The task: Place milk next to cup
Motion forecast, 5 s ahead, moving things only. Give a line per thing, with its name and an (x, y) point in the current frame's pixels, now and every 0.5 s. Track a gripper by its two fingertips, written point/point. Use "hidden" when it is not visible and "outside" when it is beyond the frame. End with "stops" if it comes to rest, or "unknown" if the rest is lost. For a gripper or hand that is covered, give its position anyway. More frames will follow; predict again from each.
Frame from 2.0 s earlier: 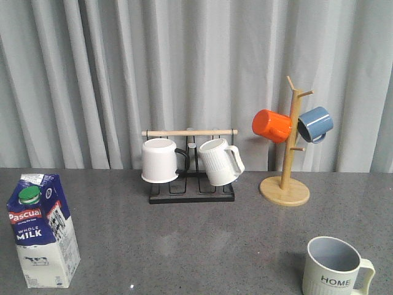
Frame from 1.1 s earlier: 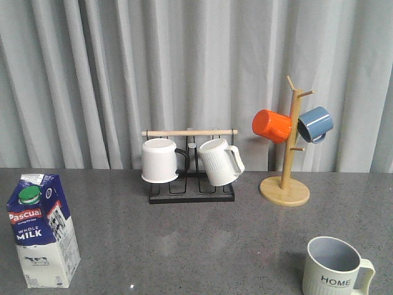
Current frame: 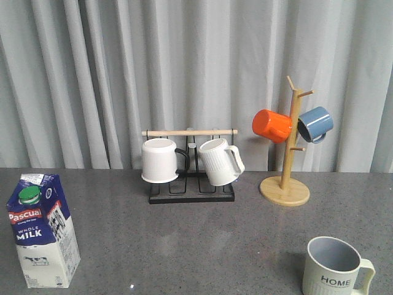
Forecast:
white HOME mug: (336, 269) (336, 269) (336, 269) (336, 269) (336, 269) (336, 269) (336, 269) (336, 269) (337, 269) (338, 270) (286, 266)
robot's right gripper: outside outside outside outside (380, 293)/outside (379, 291)/outside (389, 290)/outside outside (359, 288)/(385, 289) (357, 280)/(359, 279) (272, 219)/(274, 219)

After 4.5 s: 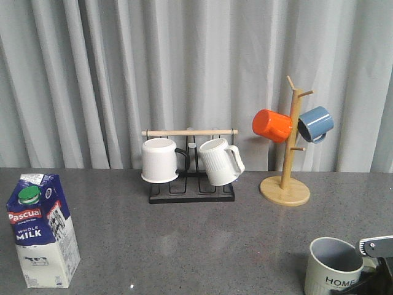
white HOME mug: (338, 270) (286, 266) (234, 261) (223, 261) stops
robot's left gripper: outside outside outside outside outside outside outside outside outside outside/(19, 162) outside/(34, 182)
robot's right gripper: (357, 280)/(359, 280) (274, 219)/(275, 219) (245, 261)/(247, 260) (239, 269)/(256, 263) (247, 264)/(266, 258) (246, 272)/(263, 263) outside outside outside outside outside

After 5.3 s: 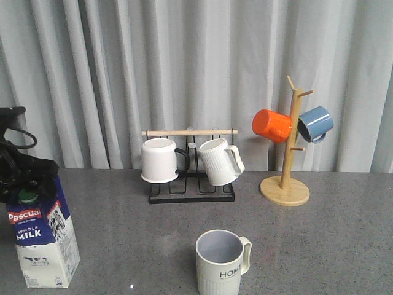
blue and white milk carton: (44, 232) (56, 227) (69, 223) (93, 215) (134, 204) (153, 224) (161, 231) (165, 232) stops
robot's left gripper: (11, 197)/(46, 195) (22, 217)/(54, 215) (32, 218)/(52, 216) (92, 178)/(108, 172) (129, 176)/(146, 174) (144, 206)/(162, 208) (150, 211)/(167, 213) (146, 211)/(173, 214) (141, 193)/(169, 195) (121, 142)/(144, 143) (13, 65)/(13, 65)

